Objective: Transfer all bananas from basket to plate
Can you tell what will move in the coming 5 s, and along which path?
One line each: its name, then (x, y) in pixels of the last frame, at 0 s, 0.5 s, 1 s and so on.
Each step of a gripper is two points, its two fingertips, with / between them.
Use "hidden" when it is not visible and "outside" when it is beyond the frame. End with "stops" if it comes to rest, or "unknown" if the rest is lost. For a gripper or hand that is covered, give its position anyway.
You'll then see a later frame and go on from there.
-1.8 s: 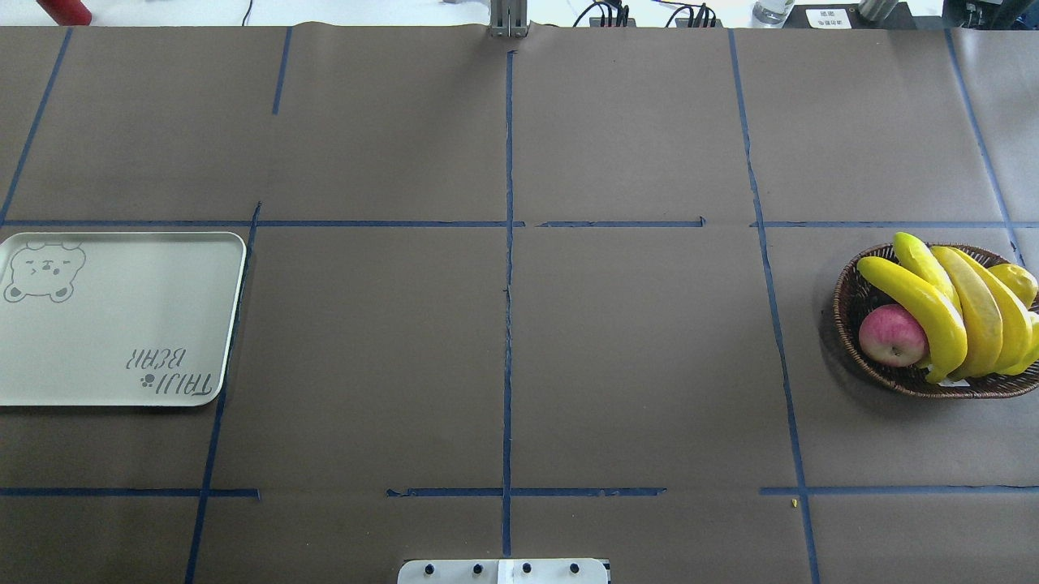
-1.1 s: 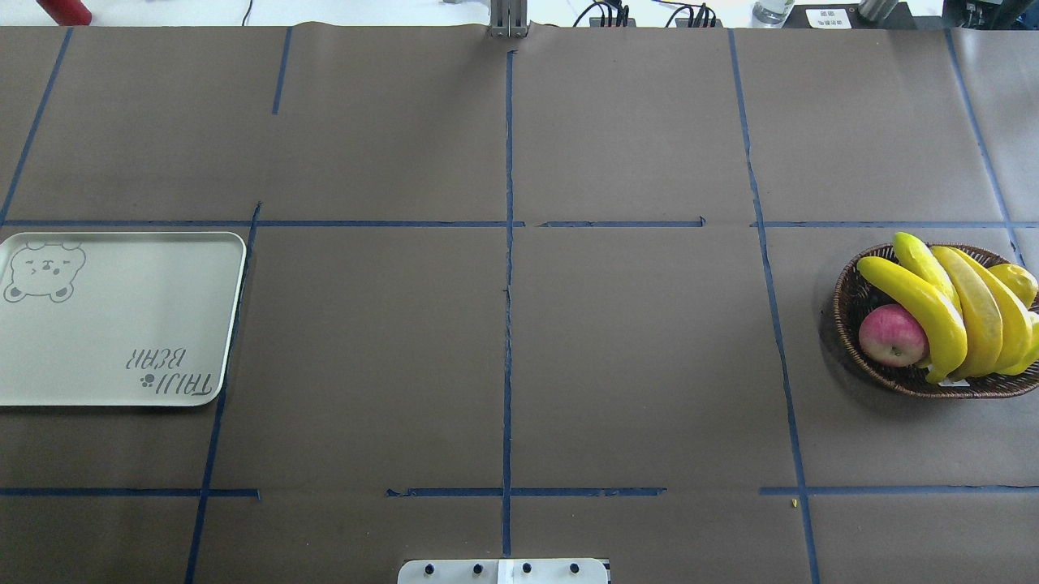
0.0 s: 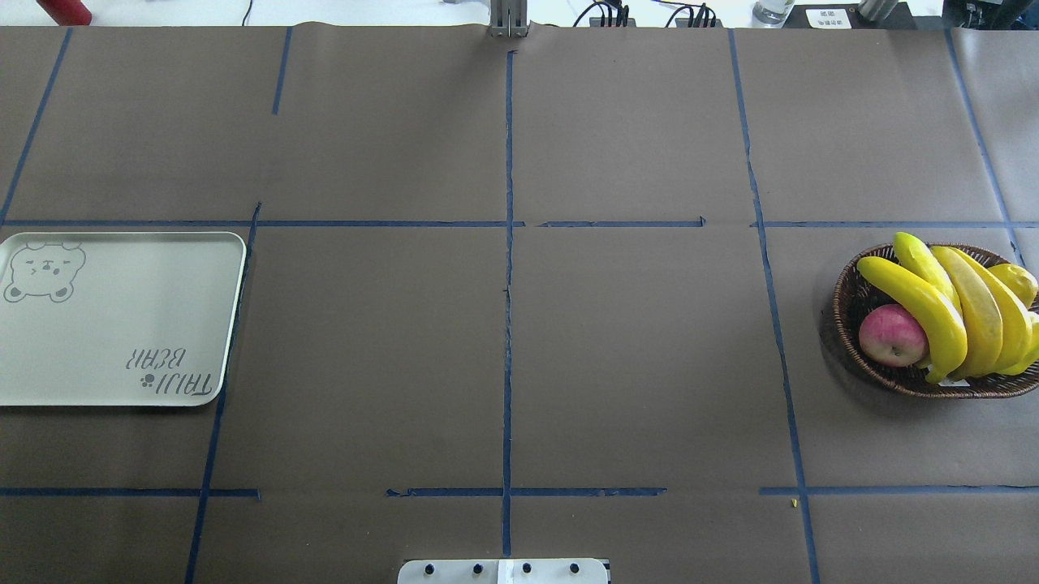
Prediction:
yellow banana: (925, 310) (925, 310) (925, 310) (925, 310) (925, 310) (925, 310) (925, 310) (925, 310) (925, 309) (925, 308) (944, 296)
robot's right gripper: outside outside outside outside (978, 277)/(1033, 261) (928, 300)/(981, 290) (917, 315)/(967, 306) (914, 325)/(961, 315) (914, 327)/(959, 318) (925, 330)/(949, 325) (945, 317)/(968, 312)

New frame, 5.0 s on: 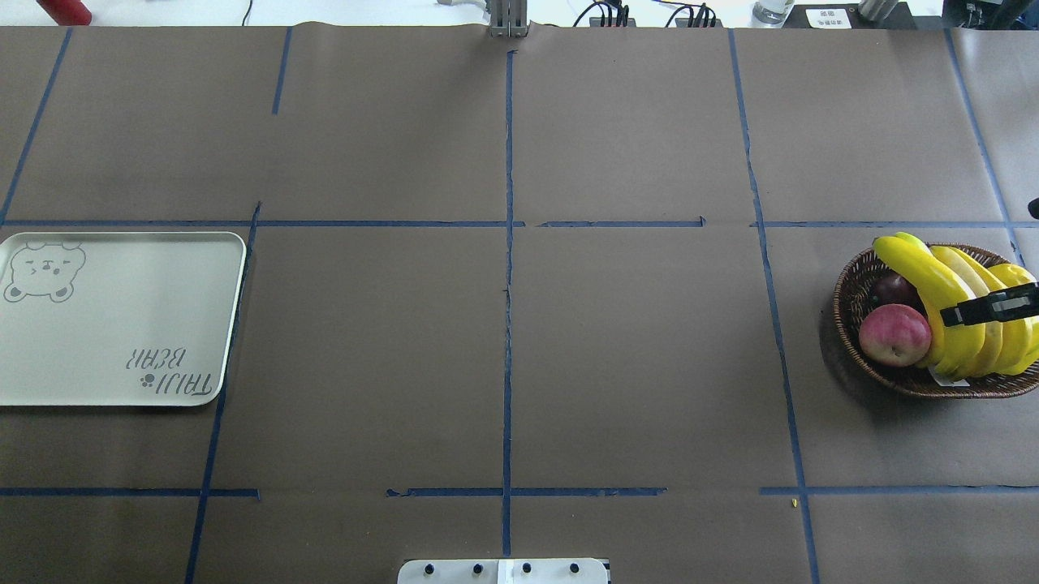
yellow banana: (943, 298) (955, 269) (901, 239) (770, 236) (663, 249) (587, 263) (541, 264) (536, 263) (523, 270) (521, 274) (515, 276)
robot's left gripper: outside outside outside outside/(42, 157) (209, 180)/(255, 149) (358, 188)/(401, 133) (446, 224)/(491, 165) (466, 240)/(512, 181) (484, 245)/(531, 187) (502, 244)/(536, 203) (510, 239)/(529, 217)
robot's right gripper: (941, 319)/(964, 314) (972, 296)/(994, 292) (899, 257)/(921, 258) (763, 246)/(785, 252) (645, 264)/(668, 272) (575, 281)/(600, 290) (532, 285)/(558, 293) (527, 284)/(552, 291) (513, 290)/(539, 298) (510, 288)/(536, 296) (499, 283)/(549, 298)

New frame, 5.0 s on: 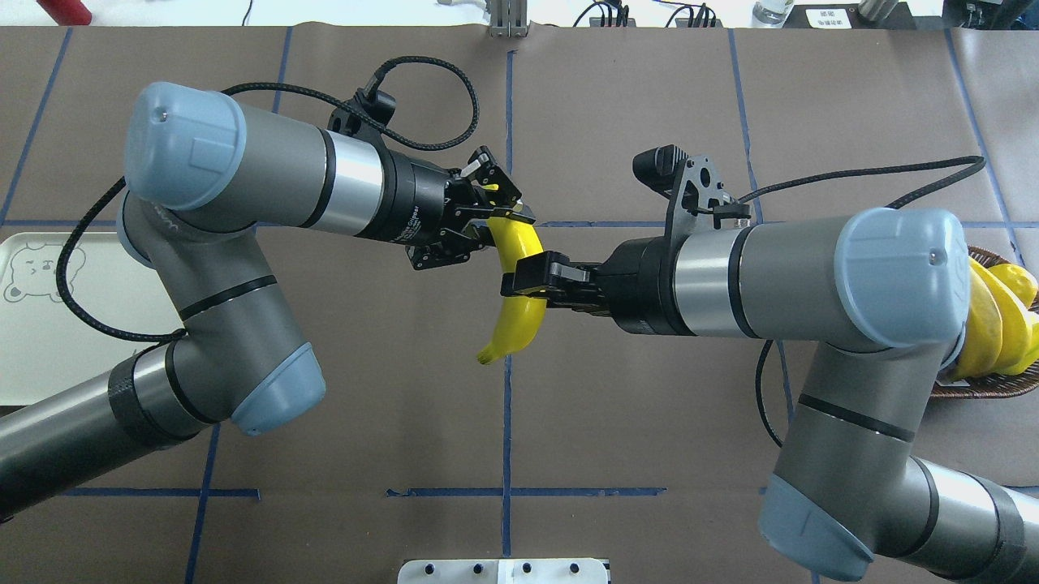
yellow banana: (519, 277) (457, 258) (362, 252) (193, 288) (60, 324) (19, 318) (28, 300) (34, 300) stops
robot's left gripper: (510, 239)/(529, 217) (489, 227)/(507, 206) (351, 213)/(372, 198) (174, 264)/(197, 257) (65, 300)/(91, 293) (17, 292)/(44, 287) (29, 274)/(55, 268) (29, 270)/(65, 263) (16, 262)/(83, 251) (68, 230)/(136, 216) (147, 242)/(208, 225)
robot's right gripper: (500, 283)/(546, 297) (503, 277)/(567, 297) (548, 291)/(609, 310) (575, 295)/(634, 315) (582, 290)/(641, 310) (582, 288)/(641, 309) (582, 288)/(641, 308) (582, 288)/(641, 309) (608, 282)/(666, 303) (713, 294)/(770, 302) (859, 291)/(916, 286)

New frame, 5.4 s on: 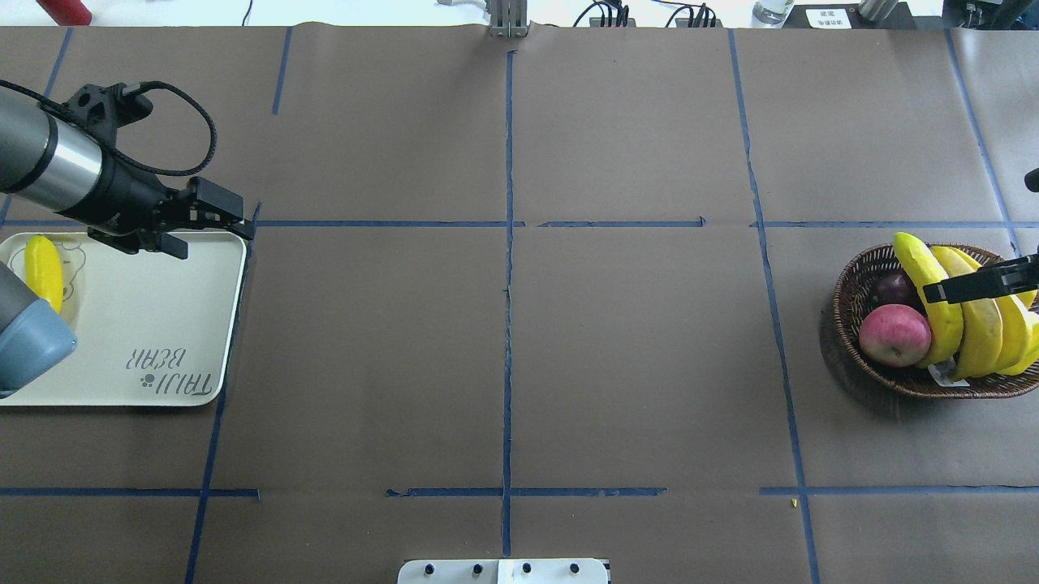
darker yellow banana: (974, 310) (974, 310) (974, 310) (974, 310) (974, 310) (974, 310) (972, 310) (1002, 287) (984, 257) (932, 227) (804, 218)
robot's left gripper: (204, 255)/(264, 237) (222, 259)/(282, 241) (221, 260)/(282, 242) (218, 261)/(279, 242) (214, 261)/(274, 242) (213, 261)/(273, 241) (210, 262)/(271, 241) (210, 263)/(271, 241) (212, 264)/(272, 242) (226, 259)/(287, 237) (323, 246)/(377, 210)
robot's right gripper: (941, 299)/(996, 283) (973, 318)/(1028, 306) (968, 328)/(1015, 316) (966, 331)/(1012, 319) (964, 334)/(1010, 322) (965, 335)/(1008, 323) (972, 333)/(997, 326) (995, 316)/(1021, 310) (1032, 278)/outside (948, 229)/(969, 230) (748, 209)/(769, 216)

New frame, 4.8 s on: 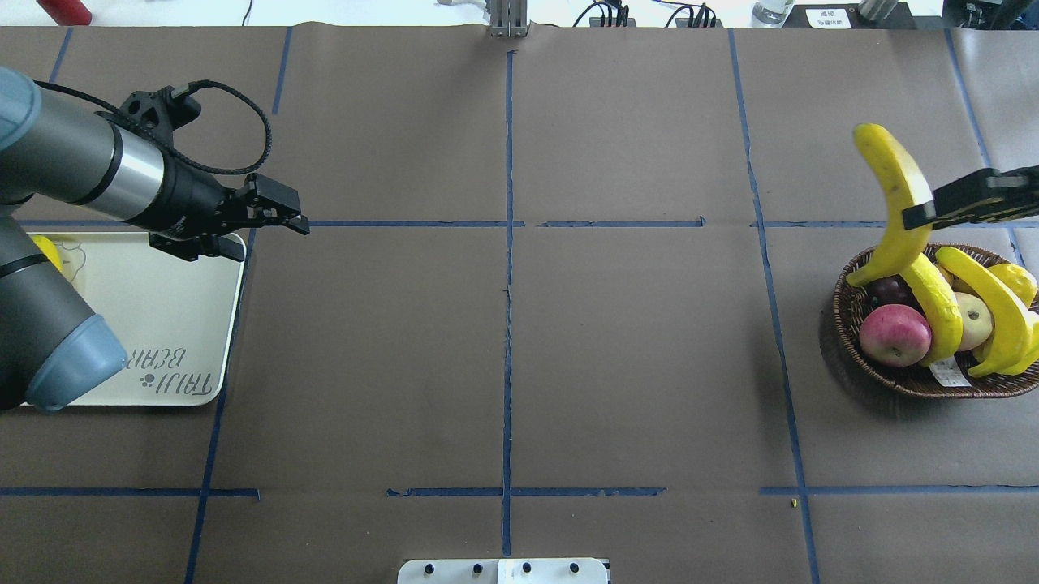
darker yellow banana: (899, 208) (633, 238) (547, 281) (522, 298) (517, 308) (514, 311) (486, 301) (374, 277) (246, 275) (158, 297) (78, 316)
robot's left gripper: (287, 247)/(345, 217) (373, 245)/(425, 200) (424, 254)/(478, 205) (474, 260)/(531, 214) (495, 273)/(548, 233) (514, 262)/(534, 247) (501, 258)/(520, 244) (382, 231)/(401, 218) (220, 243)/(241, 235) (107, 274)/(131, 268) (81, 276)/(105, 271)
robot's right gripper: (827, 212)/(848, 216) (613, 248)/(637, 255) (535, 309)/(560, 312) (516, 315)/(542, 317) (511, 321)/(538, 323) (499, 337)/(540, 340) (490, 336)/(554, 339) (515, 315)/(578, 321) (588, 285)/(646, 296) (621, 266)/(680, 280) (625, 262)/(684, 277)

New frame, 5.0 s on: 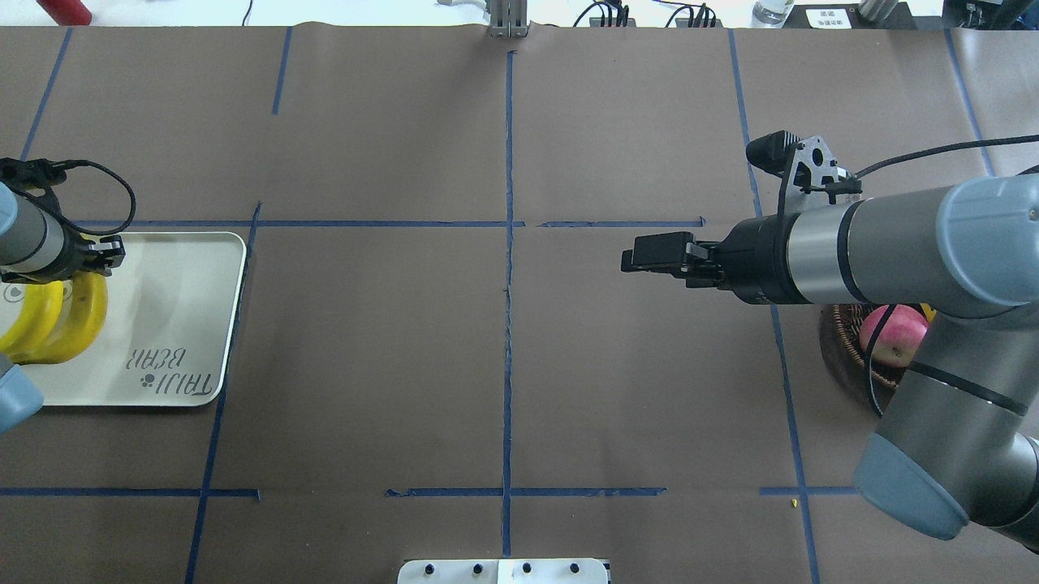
yellow banana: (930, 295) (930, 295) (930, 295) (930, 295) (930, 295) (930, 295) (930, 295) (932, 284) (937, 261) (942, 237) (945, 222)
robot's left gripper: (81, 276)/(106, 270) (80, 279)/(104, 274) (77, 272)/(126, 261) (61, 249)/(129, 229) (124, 240)/(191, 215) (177, 254)/(241, 226) (181, 256)/(245, 227) (181, 256)/(244, 228) (180, 256)/(244, 228) (182, 255)/(245, 227) (220, 251)/(283, 223)
robot's right gripper: (624, 263)/(683, 277) (626, 262)/(685, 277) (665, 250)/(723, 267) (776, 258)/(836, 267) (895, 297)/(957, 290) (923, 310)/(984, 304) (924, 315)/(984, 310) (919, 311)/(966, 307) (940, 301)/(962, 299) (991, 256)/(1011, 257) (880, 220)/(899, 222)

